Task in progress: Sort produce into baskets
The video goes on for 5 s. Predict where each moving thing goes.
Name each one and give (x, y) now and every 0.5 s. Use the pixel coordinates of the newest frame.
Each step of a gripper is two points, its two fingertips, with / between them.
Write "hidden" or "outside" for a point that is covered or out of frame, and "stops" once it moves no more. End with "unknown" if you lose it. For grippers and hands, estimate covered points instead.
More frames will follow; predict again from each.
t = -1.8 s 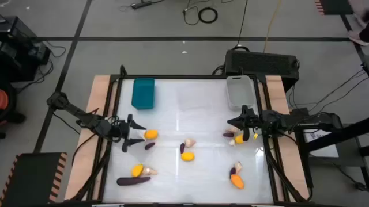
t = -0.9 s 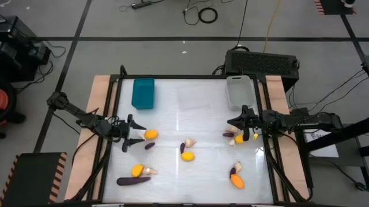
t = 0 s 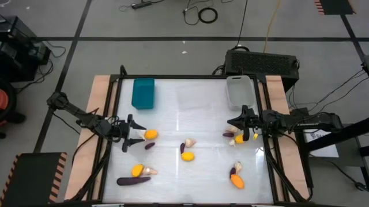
robot's left gripper: (147, 130)/(145, 141) (147, 130)/(145, 141) (147, 130)/(145, 141) (147, 130)/(145, 141) (145, 120)/(144, 130) (138, 112)/(135, 121) (160, 114)/(163, 124) (155, 127)/(159, 138) (154, 127)/(158, 137) (150, 128)/(153, 137) (150, 130)/(153, 137)
robot's right gripper: (227, 122)/(227, 122) (227, 122)/(227, 122) (227, 122)/(227, 122) (228, 116)/(228, 116) (229, 124)/(229, 124) (227, 122)/(227, 122) (224, 127)/(224, 127) (205, 140)/(204, 135) (198, 144)/(196, 136) stops

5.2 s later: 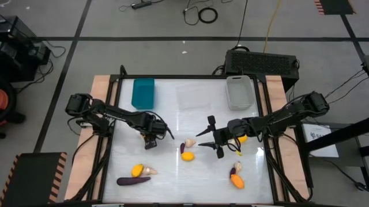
yellow lemon: (147, 134) (152, 101) (146, 95) stops
yellow lemon: (187, 156) (187, 156) (187, 156) (187, 156) (187, 156) (187, 156) (187, 156) (187, 156) (188, 156) (184, 144) (172, 113)
robot's left gripper: (151, 130)/(152, 135) (145, 94)/(150, 98) (137, 89)/(144, 92) (137, 88)/(146, 93) (154, 104)/(160, 111) (175, 137)/(176, 148) (190, 154)/(189, 167) (190, 150)/(190, 162) (190, 150)/(190, 161) (192, 153)/(192, 160) (172, 109)/(176, 115)
robot's right gripper: (198, 144)/(196, 136) (197, 142)/(196, 134) (197, 141)/(196, 133) (197, 140)/(196, 132) (198, 143)/(196, 135) (198, 145)/(196, 137) (207, 152)/(205, 143) (217, 147)/(217, 139) (216, 150)/(215, 142) (214, 151)/(215, 142) (218, 155)/(218, 147)

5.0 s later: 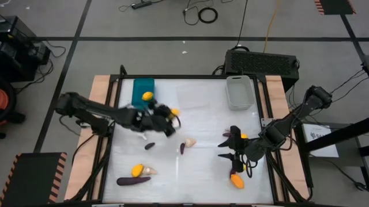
yellow lemon: (172, 113) hidden (146, 91) (147, 89) hidden (148, 87) stops
robot's left gripper: (172, 109)/(176, 115) (144, 88)/(150, 92) (136, 81)/(141, 85) (134, 80)/(144, 85) (150, 88)/(158, 95) (186, 109)/(188, 120) (211, 124)/(212, 136) (234, 125)/(237, 137) (239, 125)/(242, 137) (240, 128)/(243, 140) (239, 129)/(243, 141)
robot's right gripper: (218, 155)/(218, 147) (217, 158)/(218, 150) (215, 160)/(216, 152) (217, 162)/(218, 154) (219, 163)/(220, 156) (223, 165)/(224, 157) (231, 164)/(232, 157) (235, 163)/(236, 155) stops

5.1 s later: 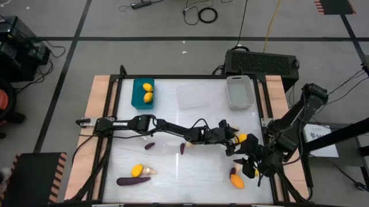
yellow lemon: (241, 138) (241, 138) (241, 138) (242, 138) (242, 137) (242, 137) (235, 133) hidden hidden (145, 97) (138, 98)
robot's left gripper: (239, 130)/(242, 142) (238, 131)/(241, 143) (237, 133)/(240, 145) (236, 135)/(239, 144) (237, 137)/(238, 142) (238, 137)/(239, 140) (230, 130)/(231, 135) (203, 115)/(203, 119) (167, 88)/(169, 92) (143, 90)/(145, 93) (139, 91)/(142, 98)

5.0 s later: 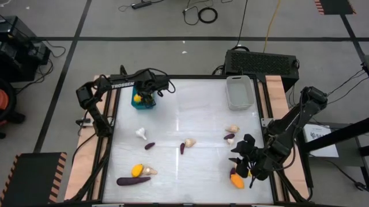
yellow lemon: (137, 170) (137, 170) (137, 170) (137, 170) (137, 170) (137, 170) (136, 170) (136, 170) (136, 167) (135, 145) (142, 108)
robot's left gripper: (139, 91)/(142, 98) (145, 104)/(150, 112) (145, 137)/(149, 146) (138, 163)/(144, 172) (136, 165)/(142, 174) (135, 164)/(140, 172) (136, 165)/(141, 173) (135, 165)/(140, 174) (136, 166)/(139, 171) (140, 138)/(143, 144) (144, 92)/(149, 97)
robot's right gripper: (229, 158)/(231, 151) (227, 155)/(229, 148) (225, 151)/(227, 144) (219, 144)/(221, 137) (216, 142)/(218, 135) (216, 143)/(218, 136) (217, 144)/(218, 137) (217, 144)/(218, 137) (217, 144)/(218, 137) (216, 144)/(219, 137) (220, 159)/(223, 152)

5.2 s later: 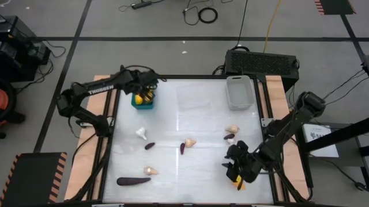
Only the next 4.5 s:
orange mango: (237, 181) (237, 181) (237, 181) (237, 181) (237, 181) (237, 181) (237, 181) (237, 181) (237, 178) (226, 153)
robot's left gripper: (138, 86)/(143, 90) (136, 79)/(144, 86) (161, 93)/(167, 100) (198, 157)/(191, 170) (225, 185)/(219, 196) (242, 177)/(236, 188) (239, 176)/(234, 187) (241, 176)/(235, 187) (240, 177)/(236, 185) (229, 151)/(227, 160)
robot's right gripper: (222, 165)/(225, 159) (223, 168)/(226, 162) (224, 169)/(227, 163) (226, 165)/(230, 160) (240, 150)/(245, 145) (248, 151)/(253, 146) stops

